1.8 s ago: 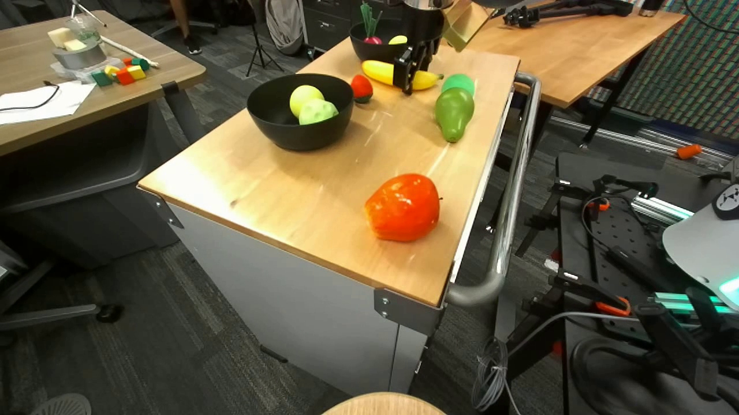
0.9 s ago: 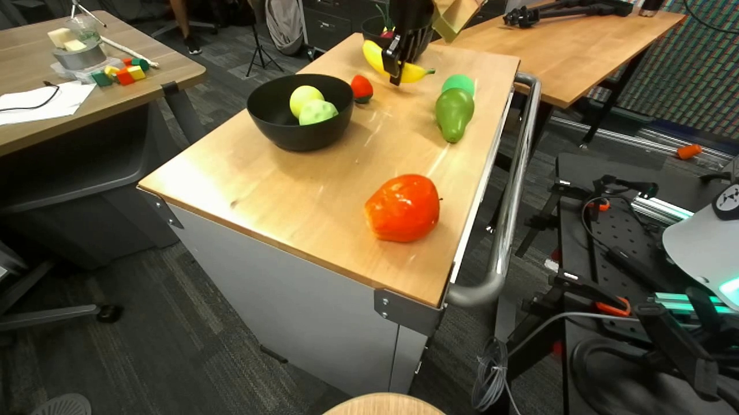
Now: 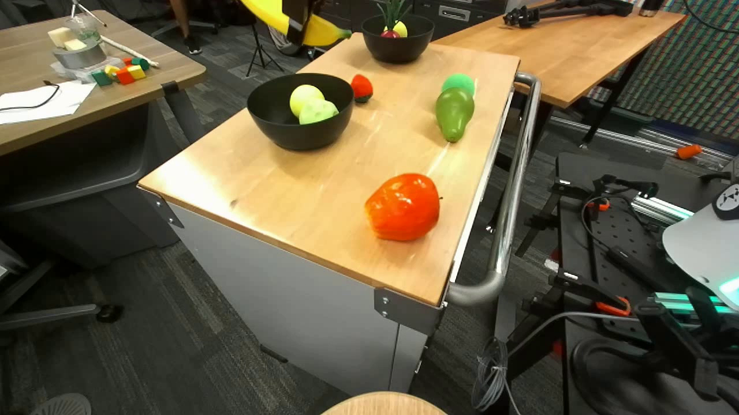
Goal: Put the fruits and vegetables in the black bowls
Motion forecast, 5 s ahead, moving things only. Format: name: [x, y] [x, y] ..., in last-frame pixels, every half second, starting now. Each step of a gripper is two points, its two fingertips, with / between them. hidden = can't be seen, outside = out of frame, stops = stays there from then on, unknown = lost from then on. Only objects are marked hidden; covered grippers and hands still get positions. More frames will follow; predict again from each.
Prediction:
yellow banana: [293, 21] [273, 83] [283, 97] stops
red strawberry: [361, 89] [361, 89] [361, 89] [361, 89] [361, 89] [361, 89] [362, 88] [362, 77] [336, 43] [323, 66] [325, 104]
gripper: [306, 30]/[295, 43] [292, 97]/[282, 109] [297, 84]/[278, 101] [329, 13]/[298, 23] [372, 42]/[342, 49] [377, 61]/[347, 69] [379, 79]/[352, 89] [373, 92]/[358, 98] [337, 46]/[322, 52] [329, 76]/[316, 84] [337, 73]/[319, 86]

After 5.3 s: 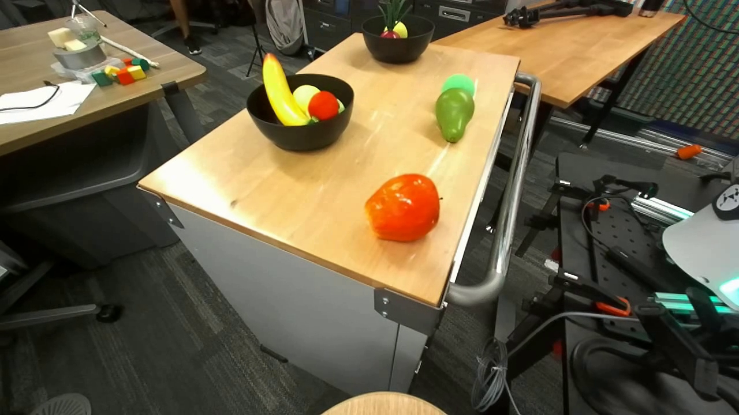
green lime: [458, 88] [458, 88] [458, 88] [458, 88] [458, 87] [456, 86] [446, 70] [419, 27] [404, 7] [408, 23] [411, 34]
gripper: [370, 11]/[346, 17] outside/[419, 1] [483, 36]/[454, 48] [493, 50]/[463, 64] [471, 80]/[438, 90] [456, 101]/[437, 107] [452, 77]/[436, 83] outside outside/[385, 10] [401, 1]/[382, 18] outside

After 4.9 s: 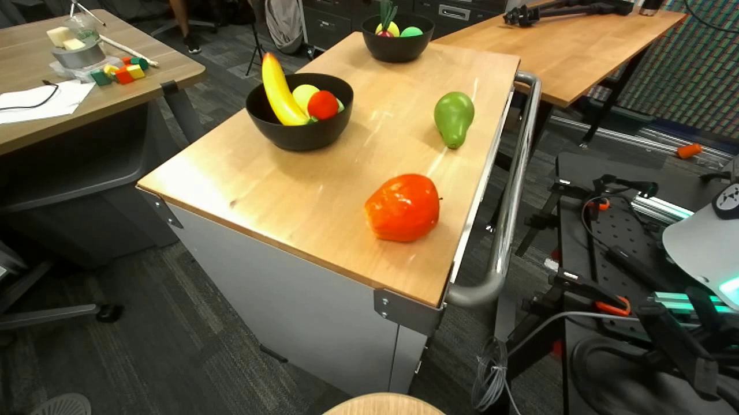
red strawberry: [323, 106] [323, 106] [323, 106] [323, 106] [323, 106] [323, 106] [323, 106] [323, 106] [323, 106] [327, 94] [331, 75]
green avocado: [454, 119] [454, 119] [454, 119] [454, 119] [454, 119] [454, 120] [453, 120] [421, 64] [336, 24] [274, 50] [264, 75]
gripper: outside/[367, 4] outside [410, 3]/[377, 18] [442, 93]/[409, 114] [447, 94]/[414, 116] [460, 108]/[428, 133] [463, 125]/[440, 144] [436, 72]/[413, 94] outside/[300, 8] [268, 70]/[249, 91] [262, 77]/[244, 98]

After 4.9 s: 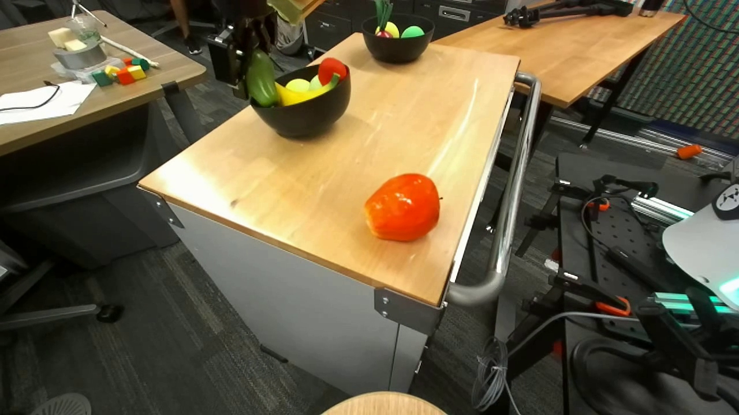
red strawberry: [333, 73] [323, 88] [314, 103] [327, 112] stops
green avocado: [261, 76] [285, 72] [310, 67] [319, 83] [326, 80] stops
black bowl: [301, 101] [306, 105] [311, 108] [318, 115] stops
gripper: [261, 78]/[243, 99] [284, 65]/[267, 86] [310, 67]/[295, 90] [323, 76]/[310, 113] [314, 29]/[300, 69] outside [389, 40]/[365, 51] [394, 81]/[384, 103] [391, 123]/[402, 162] [387, 175]/[406, 223] [385, 191]/[402, 232]

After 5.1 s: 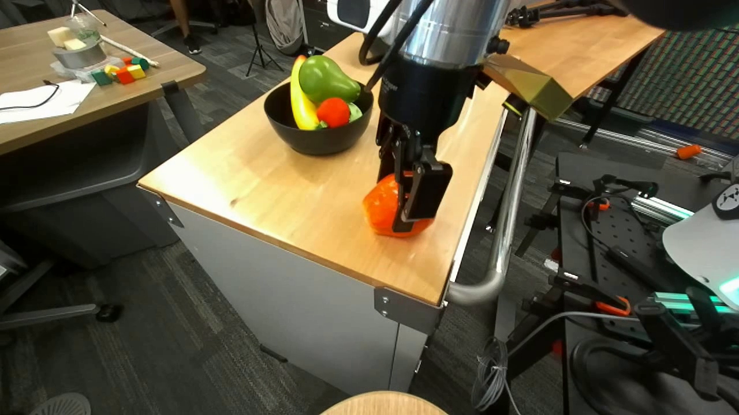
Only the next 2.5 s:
red bell pepper: [400, 205] [385, 99] hidden hidden [389, 19] [397, 24]
gripper: [385, 189]/[401, 229] [377, 73]/[379, 106] outside outside/[378, 1] [393, 16]/[379, 33] outside/[381, 11]

